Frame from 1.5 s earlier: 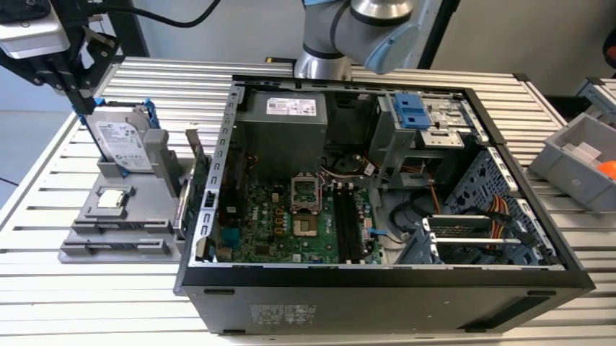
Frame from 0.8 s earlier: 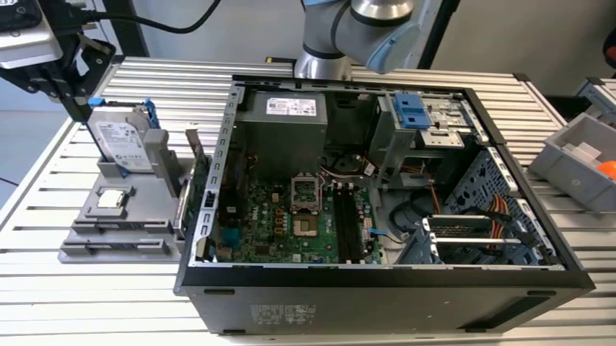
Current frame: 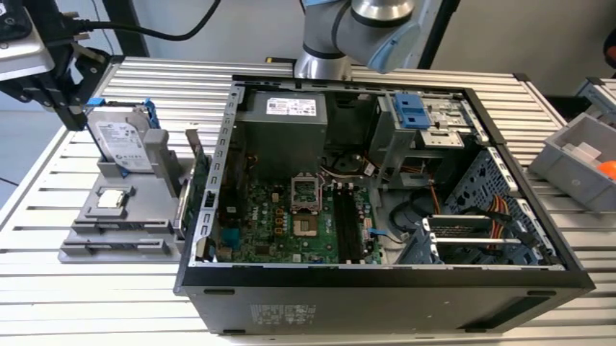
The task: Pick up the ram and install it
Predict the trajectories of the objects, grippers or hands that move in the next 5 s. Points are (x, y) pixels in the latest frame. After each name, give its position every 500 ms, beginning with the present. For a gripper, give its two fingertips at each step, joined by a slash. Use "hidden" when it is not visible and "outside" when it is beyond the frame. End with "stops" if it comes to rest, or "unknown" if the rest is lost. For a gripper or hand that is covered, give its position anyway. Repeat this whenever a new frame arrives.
gripper: (79, 125)/(79, 125) (75, 131)/(75, 131) (73, 136)/(73, 136) (72, 137)/(72, 137) (70, 140)/(70, 140) (67, 145)/(67, 145) stops

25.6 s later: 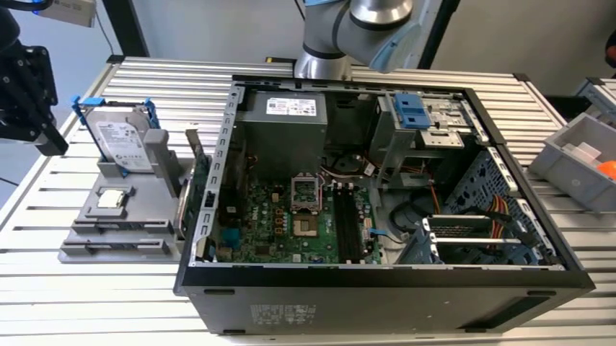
gripper: (58, 149)/(58, 149) (59, 147)/(59, 147) (59, 147)/(59, 147) (65, 112)/(37, 170) stops

